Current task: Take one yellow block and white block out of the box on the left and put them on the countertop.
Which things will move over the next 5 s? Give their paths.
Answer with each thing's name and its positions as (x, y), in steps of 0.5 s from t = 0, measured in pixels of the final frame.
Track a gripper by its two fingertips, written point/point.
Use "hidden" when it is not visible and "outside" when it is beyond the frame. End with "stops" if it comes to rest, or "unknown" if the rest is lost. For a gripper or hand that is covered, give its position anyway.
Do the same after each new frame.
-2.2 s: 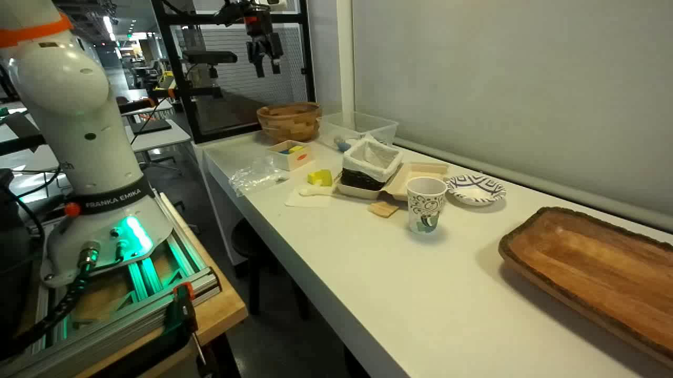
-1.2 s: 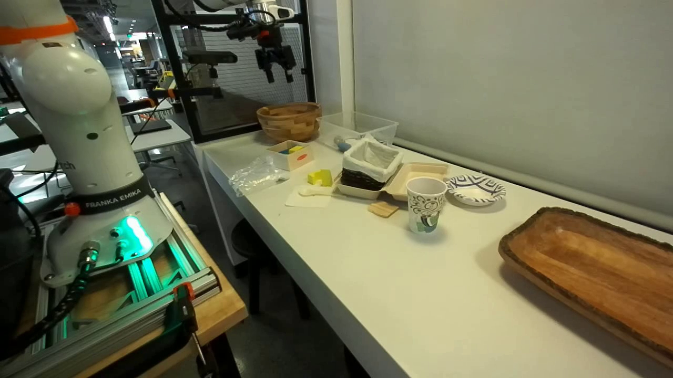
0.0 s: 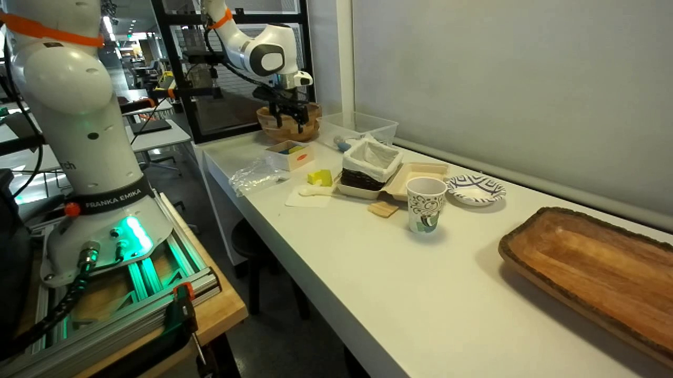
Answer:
yellow block: (296, 150) (296, 150) (296, 150) (296, 150) (295, 150) (293, 150) (292, 143) (300, 132) (309, 142) (320, 157) (323, 165)
gripper: (300, 132)/(281, 127) (300, 133)/(281, 128) (300, 142)/(281, 136) (301, 146)/(282, 141) (302, 150)/(286, 145) (299, 150)/(291, 148) (295, 147)/(289, 145) (307, 130)/(301, 129) (315, 141)/(309, 140) (327, 157)/(322, 156) (327, 164)/(320, 161)

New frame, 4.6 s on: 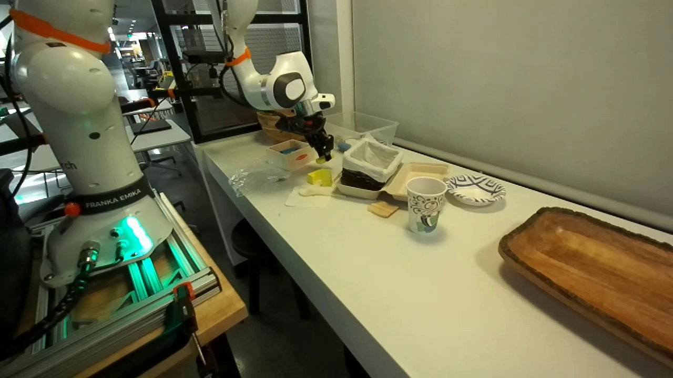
gripper: (328, 159)/(323, 157) (327, 164)/(318, 160) (319, 142)/(304, 136) (305, 129)/(290, 124) (303, 138)/(294, 135) (304, 143)/(292, 140) (300, 143)/(288, 140) (303, 145)/(291, 142) (305, 148)/(294, 145) (304, 151)/(292, 147) (304, 150)/(297, 148)

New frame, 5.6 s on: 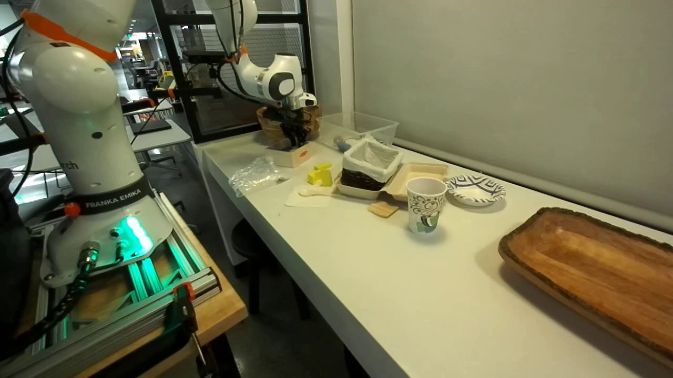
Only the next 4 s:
white block: (294, 150) (295, 138) (303, 124) (313, 128) (317, 139) (318, 150) (319, 157) stops
gripper: (301, 148)/(295, 147) (299, 136)/(293, 134) (305, 123)/(300, 121) (316, 126)/(311, 125) (324, 137)/(318, 135) (322, 149)/(316, 147) (323, 156)/(318, 153) (325, 152)/(312, 147) (315, 131)/(301, 126)

